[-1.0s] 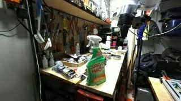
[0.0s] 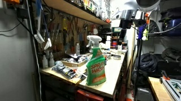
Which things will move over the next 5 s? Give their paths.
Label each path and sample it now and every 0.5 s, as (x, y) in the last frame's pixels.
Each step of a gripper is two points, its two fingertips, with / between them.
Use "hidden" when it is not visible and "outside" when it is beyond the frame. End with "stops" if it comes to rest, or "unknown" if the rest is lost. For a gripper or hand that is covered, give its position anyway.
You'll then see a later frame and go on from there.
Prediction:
round metal tin: (117, 57) (117, 57) (117, 57) (117, 57) (117, 57) (117, 57) (117, 57) (117, 57) (118, 57) (121, 55) (122, 52)
gripper: (120, 44)/(120, 45) (126, 45)/(123, 47) (125, 44)/(123, 46) (127, 48)/(125, 51) (127, 50)/(123, 52) (122, 50)/(120, 53) (120, 54)/(119, 57) (119, 57)/(117, 59) (117, 58)/(117, 59) (123, 56)/(123, 56) (122, 52)/(122, 52)

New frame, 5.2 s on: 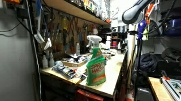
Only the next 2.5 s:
round metal tin: (122, 51) (104, 51) hidden hidden hidden hidden
gripper: (122, 52)/(122, 53) (104, 51)/(104, 51) (93, 55)/(93, 55) (98, 60)/(98, 60) (98, 63)/(98, 63) (96, 64)/(99, 65)

